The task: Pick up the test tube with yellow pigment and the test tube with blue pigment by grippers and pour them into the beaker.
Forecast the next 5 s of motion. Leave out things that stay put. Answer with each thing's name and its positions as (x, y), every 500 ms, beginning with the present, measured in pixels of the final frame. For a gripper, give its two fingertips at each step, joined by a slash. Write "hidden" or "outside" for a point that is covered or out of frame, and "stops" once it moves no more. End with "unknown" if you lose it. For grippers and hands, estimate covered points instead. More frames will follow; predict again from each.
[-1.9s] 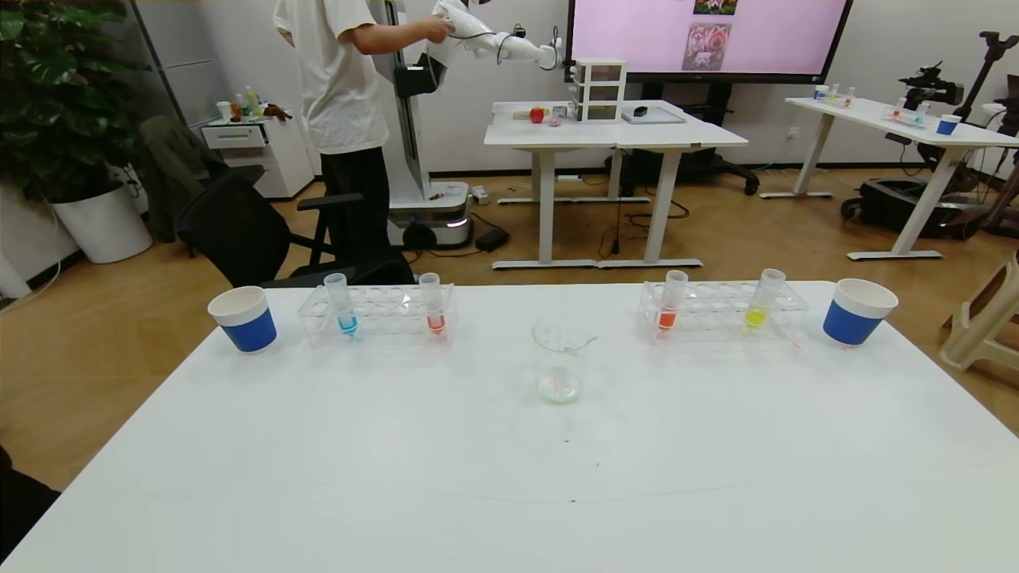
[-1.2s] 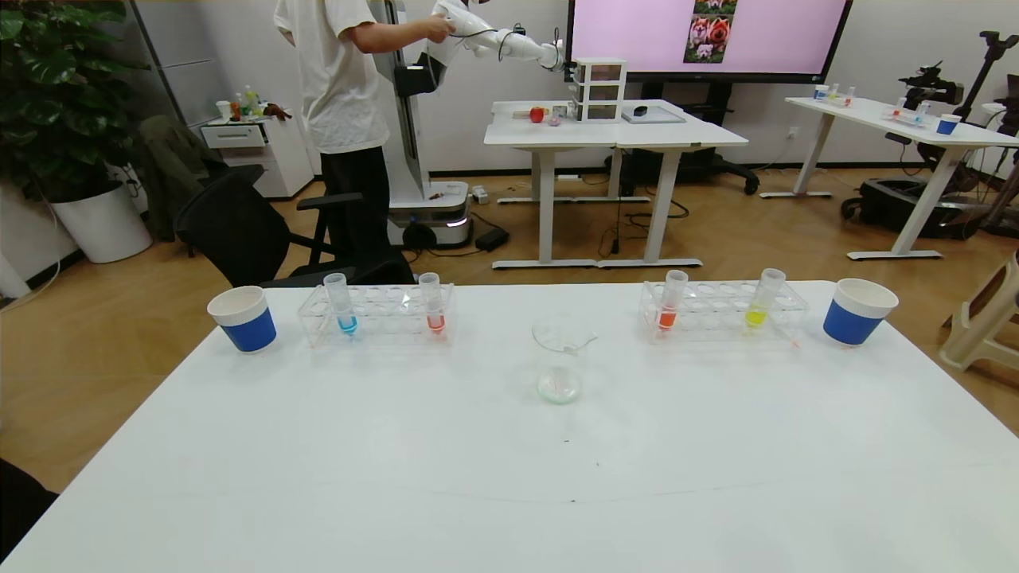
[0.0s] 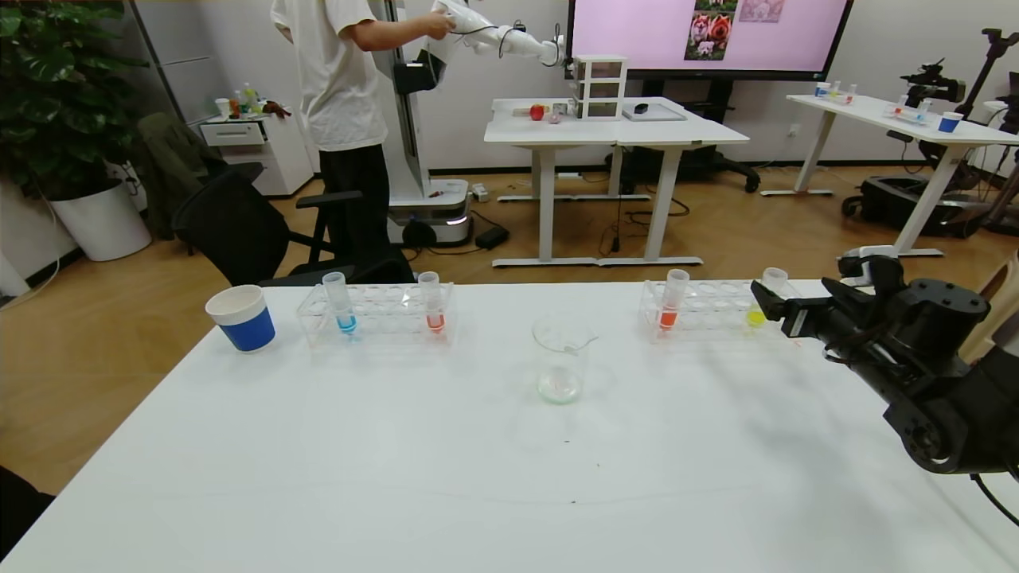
test tube with yellow pigment: (764, 299) (764, 299) (764, 299) (766, 297) (776, 273) (760, 240) (709, 199) (640, 222) (596, 245) (590, 251) (584, 264)
right gripper: (752, 283)/(823, 280) (738, 284)/(803, 282) (746, 276)/(791, 278) (751, 269)/(789, 274) (759, 245)/(801, 250) (742, 211)/(786, 216) (688, 169)/(734, 174) (614, 201)/(651, 190) (562, 237)/(580, 210) (555, 253)/(569, 223) (548, 274)/(556, 245)

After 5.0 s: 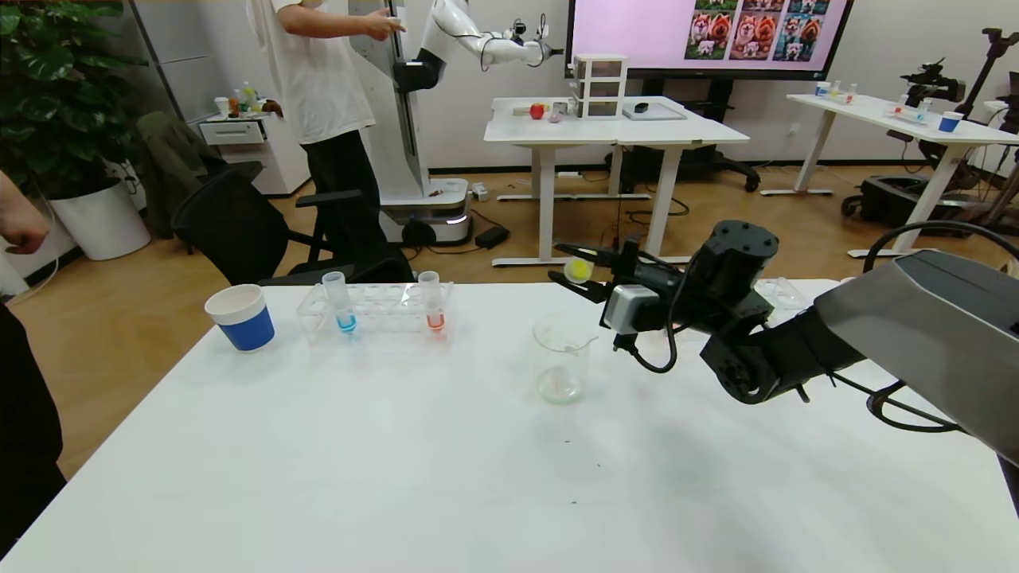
test tube with yellow pigment: (584, 264) (586, 267) (587, 269) (587, 268) (586, 268) (587, 262) (606, 244) (651, 231) (703, 248) (836, 234) (890, 239)
right gripper: (548, 274)/(556, 245) (553, 280)/(559, 253) (556, 284)/(560, 259) (556, 285)/(559, 262) (556, 286)/(558, 266) (556, 280)/(558, 258) (572, 245)/(584, 220) (618, 203)/(651, 186) (677, 216)/(727, 216) (812, 202)/(860, 197) (869, 209)/(915, 210)

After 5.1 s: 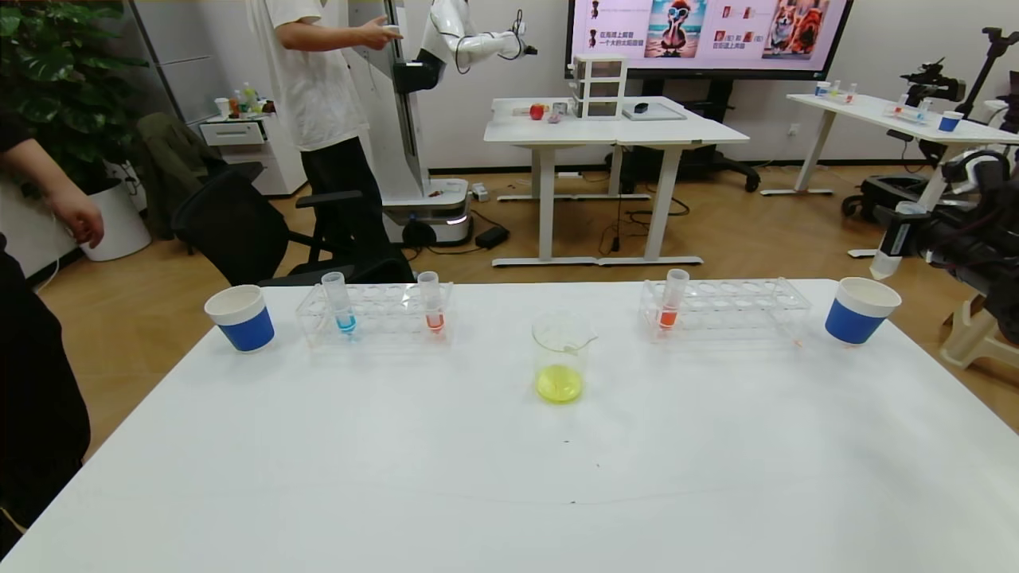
test tube with yellow pigment: (896, 240) (884, 257) (872, 281) (860, 300) stops
right gripper: (876, 210)/(922, 212) (865, 227)/(908, 230) (851, 250)/(896, 253) (816, 243)/(893, 239) (762, 189)/(844, 186) (758, 150)/(844, 146) outside outside outside outside outside

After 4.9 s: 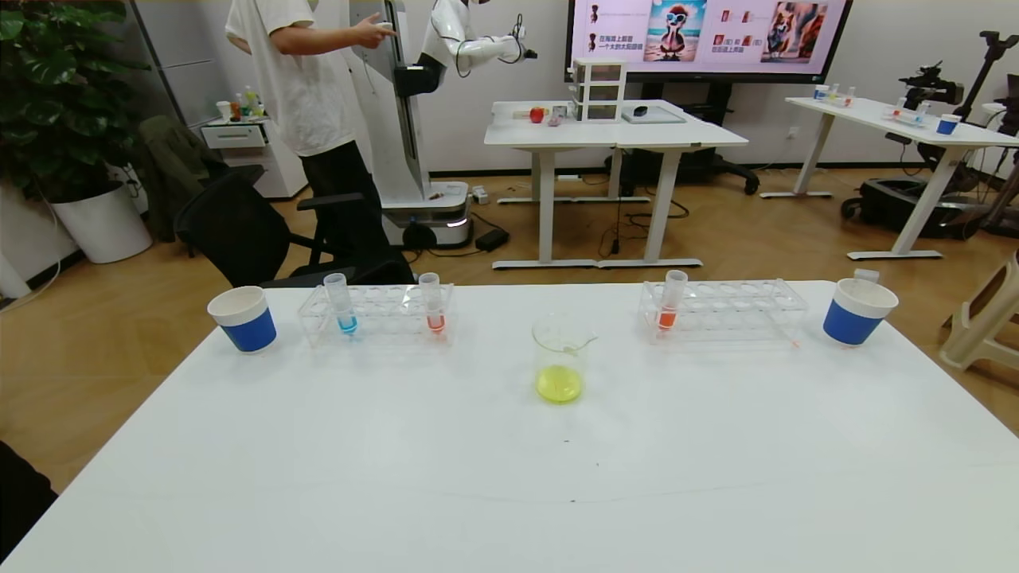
left gripper: outside outside outside outside outside (153, 240)/(261, 245) (223, 275)/(314, 279) (273, 305)/(352, 306) (295, 298)/(367, 298) (307, 287)/(375, 286) (314, 284)/(372, 280)

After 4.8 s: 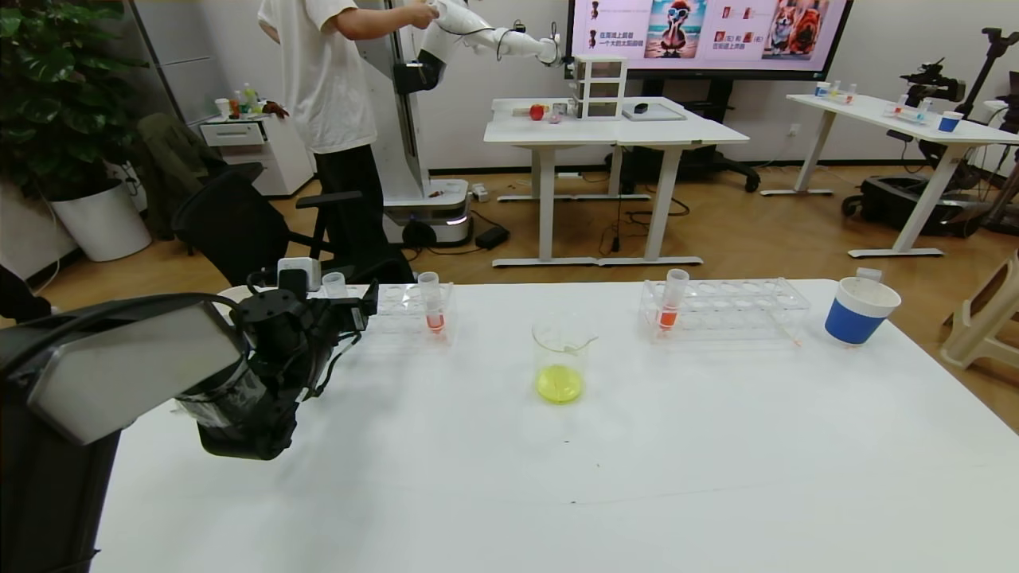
test tube with blue pigment: (341, 306) (340, 302) (339, 299) (338, 275) (361, 247) (460, 209) (509, 226) (524, 251) (530, 257) (535, 259) (546, 271)
left gripper: (312, 285)/(377, 282) (318, 282)/(365, 279) (323, 279)/(352, 275) (322, 251)/(350, 248) (346, 224)/(376, 221) (445, 183)/(477, 187) (506, 200)/(533, 214) (531, 228)/(551, 249) (543, 236)/(556, 262) (550, 242)/(559, 269) (562, 258)/(567, 285)

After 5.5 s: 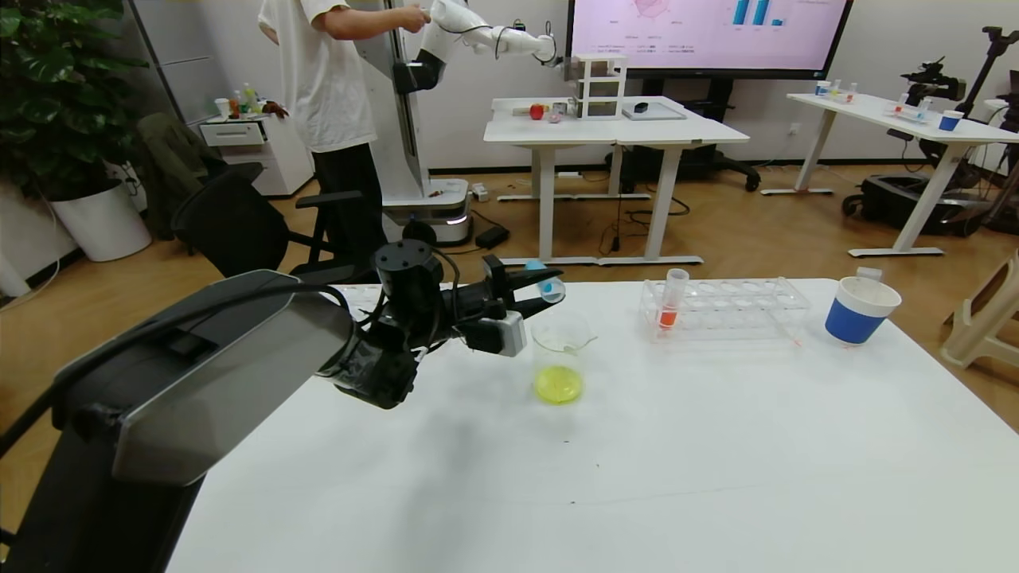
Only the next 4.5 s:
test tube with blue pigment: (545, 282) (544, 280) (543, 277) (543, 275) (545, 272) (546, 266) (512, 241) (475, 215) (451, 228) (385, 220)
left gripper: (562, 272)/(560, 299) (563, 273)/(559, 298) (563, 273)/(558, 297) (564, 274)/(557, 296) (565, 275)/(557, 294) (568, 272)/(559, 291) (523, 229)/(528, 244) (475, 183)/(496, 193) (435, 202)/(466, 202) (363, 189)/(396, 189)

